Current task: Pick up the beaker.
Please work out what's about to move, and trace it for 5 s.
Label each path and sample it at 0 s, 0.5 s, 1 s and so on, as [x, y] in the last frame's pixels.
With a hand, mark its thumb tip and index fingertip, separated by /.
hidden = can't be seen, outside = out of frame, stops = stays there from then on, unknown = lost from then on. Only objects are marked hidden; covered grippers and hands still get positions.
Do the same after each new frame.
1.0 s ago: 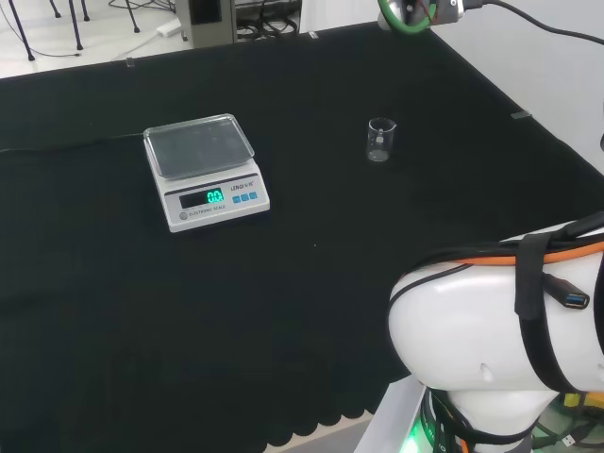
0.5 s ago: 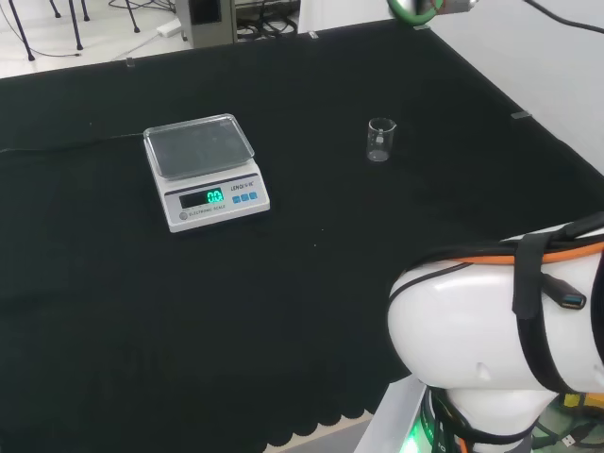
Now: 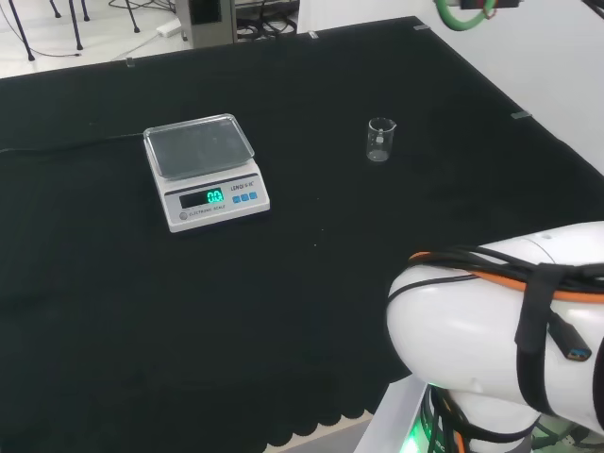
white robot hand: outside outside outside outside [345, 53]/[398, 44] [343, 63]/[392, 49] [341, 72]/[387, 55] [341, 79]/[384, 59] [344, 81]/[387, 59] [346, 82]/[390, 60] [349, 93]/[393, 70]

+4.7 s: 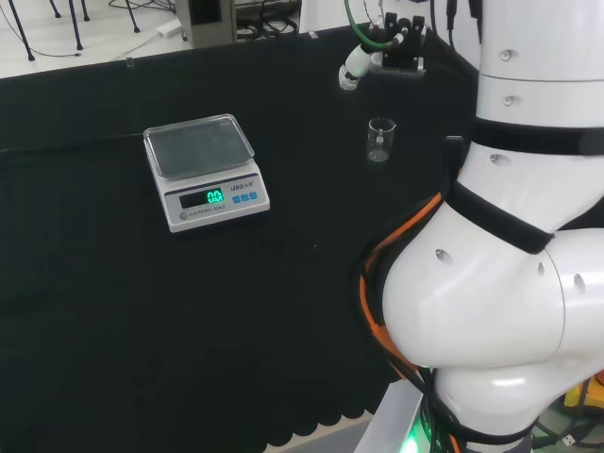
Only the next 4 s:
small clear glass beaker: [380, 140] [380, 140] [380, 140] [380, 140] [380, 140] [380, 141] [380, 143] [377, 128] [375, 110]
white robot hand: [347, 83]/[392, 60] [351, 100]/[394, 76] [354, 115]/[397, 91] [357, 127]/[396, 103] [360, 138]/[394, 116] [368, 143]/[394, 123] [376, 148]/[394, 129] [372, 133]/[392, 115] [370, 113]/[391, 96]

